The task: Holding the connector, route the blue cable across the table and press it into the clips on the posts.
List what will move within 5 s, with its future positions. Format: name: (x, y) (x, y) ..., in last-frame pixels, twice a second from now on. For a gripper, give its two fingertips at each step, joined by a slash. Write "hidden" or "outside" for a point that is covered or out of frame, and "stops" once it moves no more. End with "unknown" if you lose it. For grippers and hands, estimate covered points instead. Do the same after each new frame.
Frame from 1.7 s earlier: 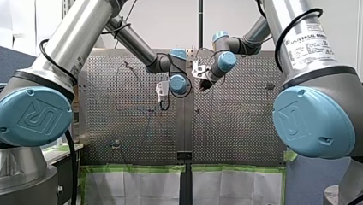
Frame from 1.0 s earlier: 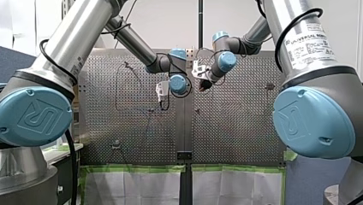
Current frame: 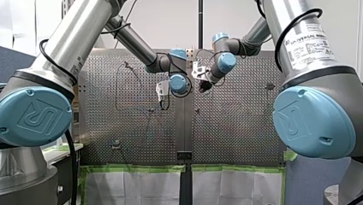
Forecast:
left gripper: (175, 88)/(178, 88) (174, 94)/(177, 94) (173, 100)/(176, 100) (172, 102)/(176, 102) (170, 94)/(174, 94) (171, 86)/(174, 86) (171, 83)/(175, 82) (169, 82)/(172, 82) (169, 84)/(172, 84) (171, 90)/(174, 90) (175, 97)/(179, 97)
right gripper: (200, 91)/(202, 92) (199, 100)/(201, 101) (199, 109)/(201, 110) (199, 113)/(201, 114) (199, 96)/(201, 97) (199, 80)/(201, 82) (199, 78)/(201, 79) (199, 78)/(201, 79) (199, 87)/(202, 88) (203, 95)/(205, 96) (208, 101)/(211, 102)

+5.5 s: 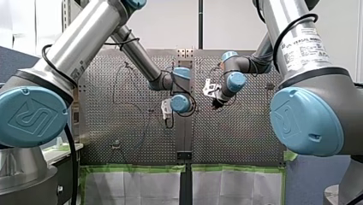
thin blue cable with connector: (146, 110) (147, 112) (149, 112) (149, 111) (150, 111) (151, 109) (153, 108) (155, 106) (157, 105) stops
left gripper: (179, 105)/(182, 105) (181, 112)/(185, 112) (181, 115)/(185, 115) (179, 112)/(182, 112) (177, 109)/(180, 109) (178, 107)/(181, 108) (178, 106)/(182, 106) (187, 105)/(191, 105) (198, 104)/(202, 105) (206, 104)/(209, 104) (208, 103)/(211, 103)
right gripper: (212, 108)/(214, 109) (215, 117)/(217, 118) (216, 115)/(218, 116) (219, 113)/(221, 114) (221, 112)/(223, 113) (223, 112)/(225, 113) (225, 113)/(227, 114) (227, 111)/(230, 112) (230, 110)/(233, 111) stops

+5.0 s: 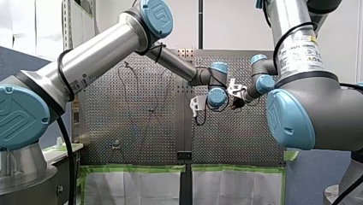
left gripper: (208, 103)/(211, 103) (209, 105)/(212, 105) (210, 106)/(214, 106) (211, 105)/(214, 105) (210, 101)/(213, 101) (209, 91)/(212, 91) (209, 82)/(212, 82) (209, 72)/(212, 72) (206, 72)/(210, 72) (204, 72)/(207, 72) (202, 71)/(207, 71)
right gripper: (232, 108)/(234, 109) (232, 107)/(234, 108) (231, 106)/(234, 107) (231, 104)/(234, 105) (231, 96)/(234, 97) (231, 86)/(233, 87) (231, 78)/(233, 79) (230, 69)/(233, 70) stops

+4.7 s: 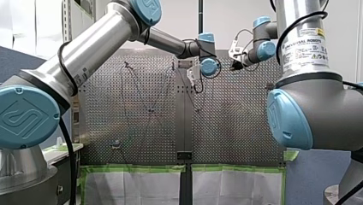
left gripper: (203, 71)/(206, 71) (202, 71)/(207, 71) (201, 71)/(207, 71) (200, 71)/(208, 71) (199, 64)/(207, 64) (197, 58)/(205, 56) (195, 58)/(202, 56) (193, 72)/(201, 69) (189, 92)/(197, 90) (186, 113)/(194, 110) (173, 119)/(181, 118)

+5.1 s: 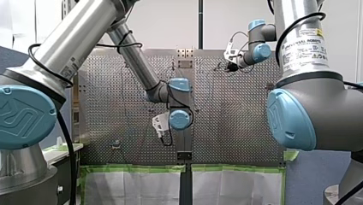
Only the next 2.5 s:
left gripper: (170, 121)/(178, 119) (161, 127)/(169, 127) (152, 136)/(160, 136) (142, 141)/(150, 141) stops

